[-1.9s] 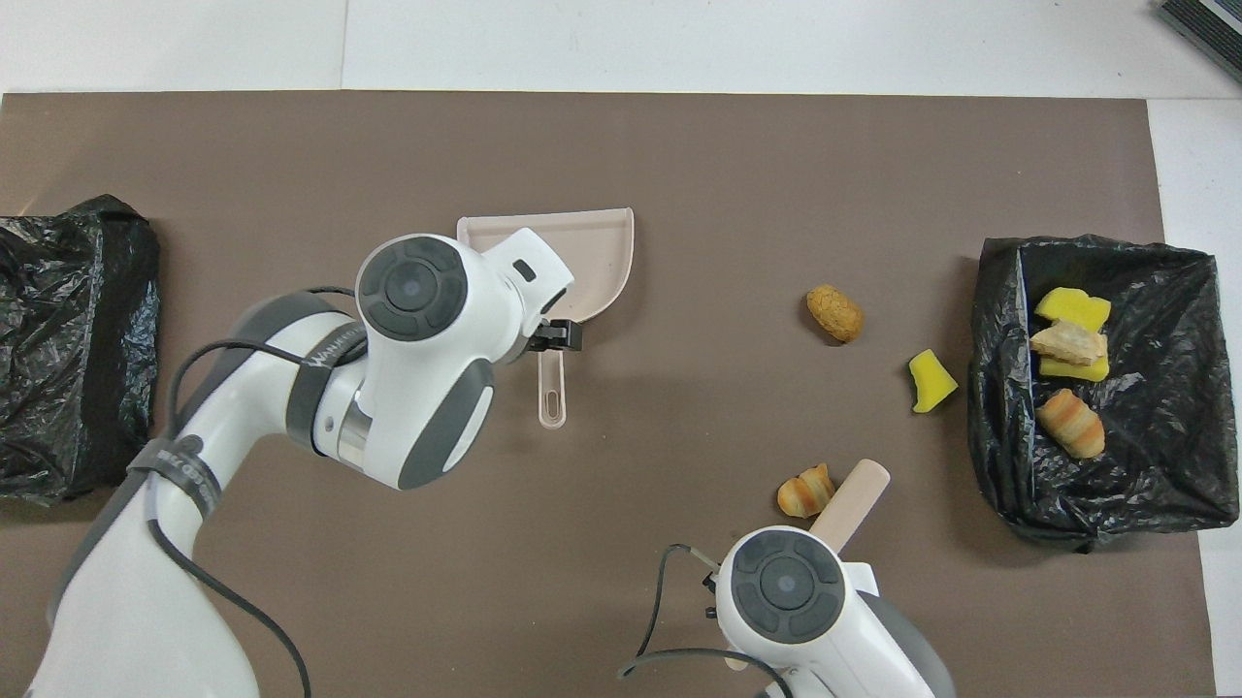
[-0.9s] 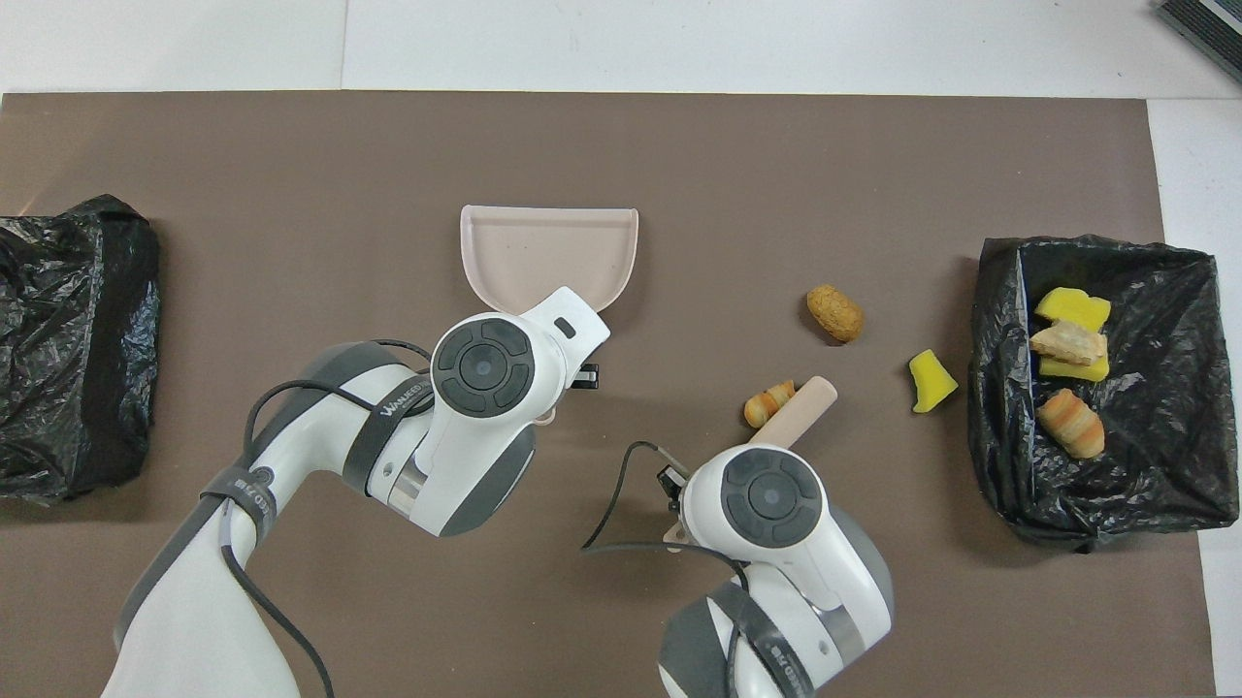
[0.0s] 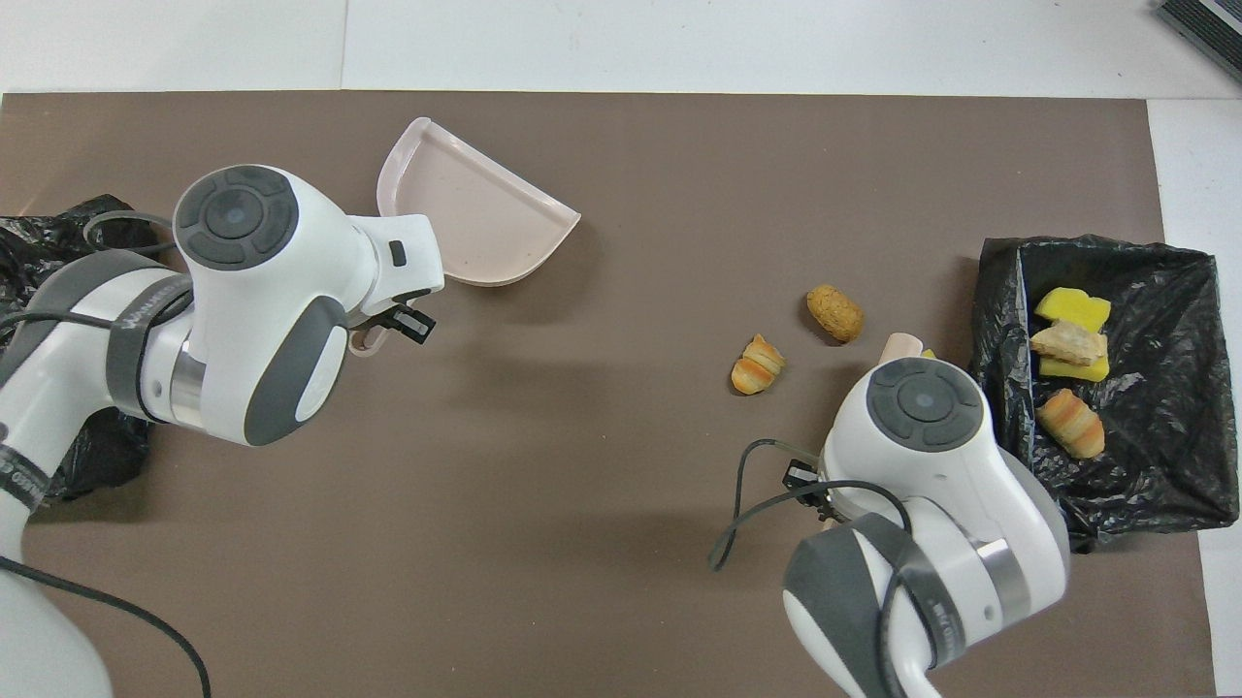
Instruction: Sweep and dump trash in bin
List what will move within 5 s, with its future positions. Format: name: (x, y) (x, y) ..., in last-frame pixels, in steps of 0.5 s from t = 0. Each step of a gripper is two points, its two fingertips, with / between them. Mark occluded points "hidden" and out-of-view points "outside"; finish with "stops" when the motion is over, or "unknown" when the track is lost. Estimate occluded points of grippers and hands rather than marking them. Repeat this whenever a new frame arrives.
beige dustpan: (462, 213) (447, 279) (456, 321) (476, 338) (504, 346) (525, 349) (535, 352) (546, 356) (558, 359) (571, 358) (571, 355)
beige hand brush: (873, 442) (923, 418) (941, 413) (883, 414) (799, 408) (850, 410) (839, 436) (742, 435) (651, 452) (649, 447) (746, 384)
striped croissant piece: (757, 363) (757, 363) (757, 363) (757, 363) (757, 363) (757, 363) (752, 361) (718, 348) (670, 330) stops
brown nugget: (834, 312) (834, 312) (834, 312) (823, 311) (760, 304) stops
yellow sponge piece: (931, 380) hidden (930, 380) (874, 388) (790, 399) (792, 399) (782, 396) (722, 391) (629, 400) (601, 412) (625, 410)
robot's left gripper: (406, 317)/(383, 304) (329, 335)/(320, 312) (319, 360)/(316, 336) (350, 366)/(347, 341) (390, 379)/(386, 355) (407, 383)/(403, 359) (415, 384)/(411, 360) (433, 391)/(430, 367) (453, 395)/(449, 371) stops
robot's right gripper: (847, 522)/(826, 512) (934, 495)/(911, 491) (967, 480)/(944, 479) (892, 489)/(870, 489) (809, 481)/(787, 483) (872, 494)/(849, 491) (839, 512)/(818, 507) (721, 506)/(702, 498) (636, 541)/(616, 535) (629, 550)/(608, 548) (790, 457)/(769, 460)

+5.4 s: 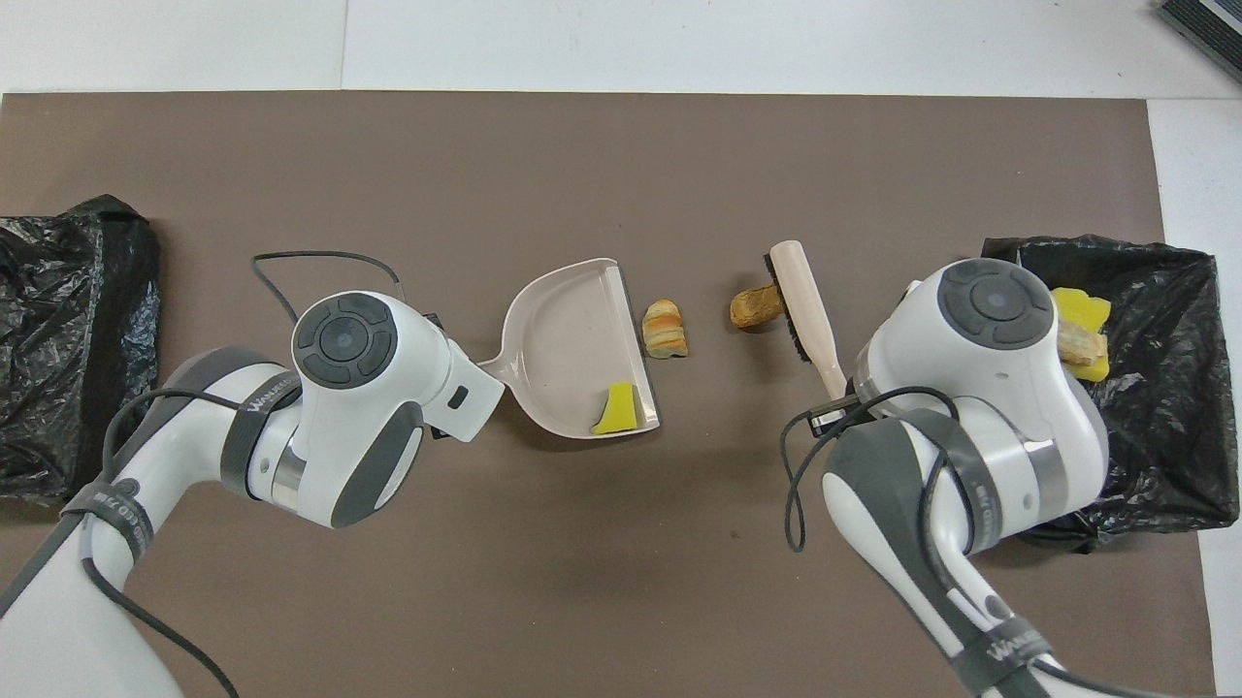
beige dustpan: (567, 351) (567, 351) (567, 351) (561, 349) (522, 339) (462, 315) (343, 276) (178, 279) (41, 321) (3, 312) (2, 271)
beige hand brush: (821, 345) (865, 321) (755, 352) (671, 381) (708, 373) (710, 406) (646, 510) (602, 573) (589, 591) stops
striped croissant piece: (664, 328) (663, 328) (653, 331) (533, 353) (496, 341) (438, 320) (319, 284) (150, 284) (35, 308) hidden (6, 326)
brown nugget: (761, 304) (756, 306) (699, 319) (573, 343) (545, 332) (483, 295) (349, 232) (185, 232) (72, 260) hidden (36, 297)
yellow sponge piece: (617, 409) (617, 409) (617, 409) (609, 408) (568, 397) (507, 376) (391, 342) (219, 350) (99, 384) hidden hidden
robot's left gripper: (453, 391)/(448, 367) (452, 391)/(448, 367) (452, 391)/(447, 368) (452, 391)/(447, 368) (430, 384)/(425, 361) (347, 358)/(344, 334) (223, 314)/(219, 287) (35, 322)/(31, 294) outside outside outside
robot's right gripper: (860, 424)/(840, 430) (908, 387)/(888, 392) (785, 422)/(766, 425) (685, 458)/(665, 461) (715, 445)/(693, 446) (744, 491)/(720, 492) (657, 622)/(632, 625) (621, 666)/(598, 670) (596, 693)/(574, 694) (610, 692)/(589, 693) (609, 686)/(579, 687)

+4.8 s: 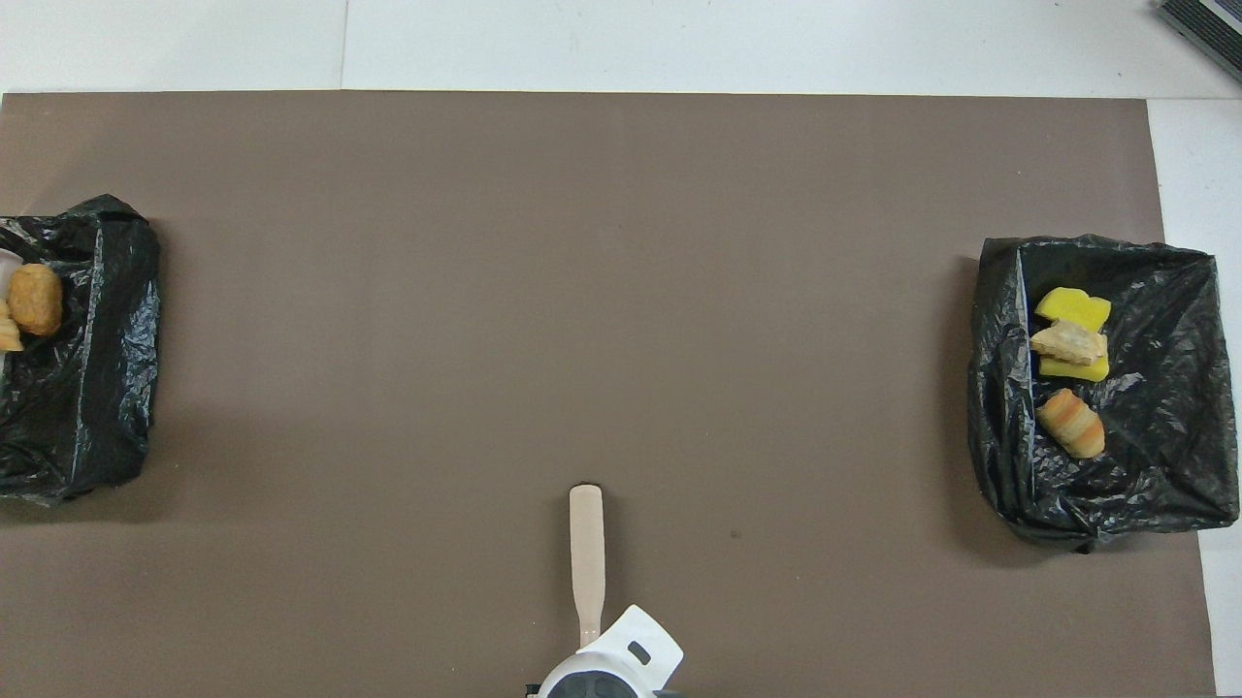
beige dustpan: (2, 271) hidden hidden (32, 275) (133, 237) (286, 211) (439, 225) (557, 245) (577, 252) stops
robot's left gripper: outside outside outside outside outside (208, 309)/(184, 295) (401, 325)/(375, 320) (586, 361)/(563, 362) (570, 329)/(497, 340) (446, 277)/(367, 286) (280, 287)/(194, 280)
robot's right gripper: (607, 688)/(585, 689) (620, 680)/(551, 679) (697, 629)/(613, 616) (848, 552)/(753, 533) (1017, 423)/(906, 413) (1114, 334)/(1000, 330) (1136, 301)/(1021, 305) (1148, 272)/(1035, 275) (1143, 273)/(1030, 276) (1142, 273)/(1030, 276) (1145, 314)/(1032, 318)

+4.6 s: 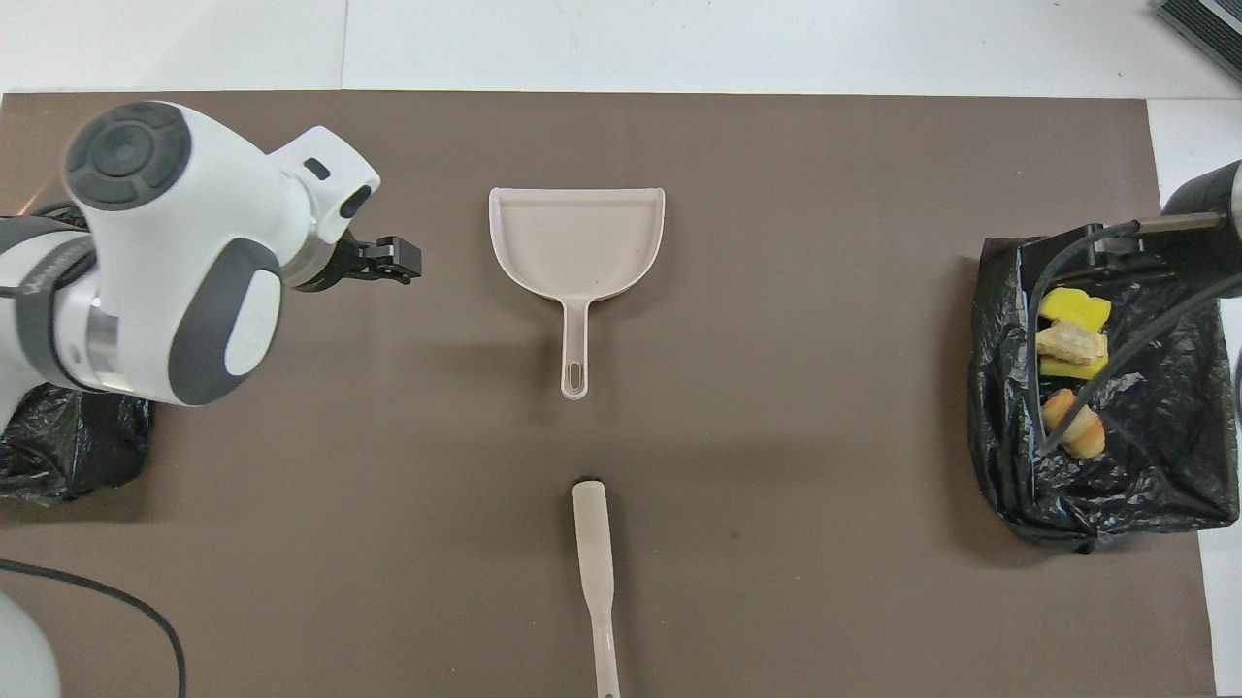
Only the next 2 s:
robot's left gripper: (406, 272)/(325, 278) (256, 292)/(169, 284) (180, 322)/(80, 314) (155, 360)/(51, 351) (147, 365)/(41, 356)
robot's right gripper: (1142, 273)/(1030, 277) (1146, 323)/(1033, 327) (1152, 347)/(1038, 349) (1154, 336)/(1040, 339) (1148, 323)/(1033, 327)

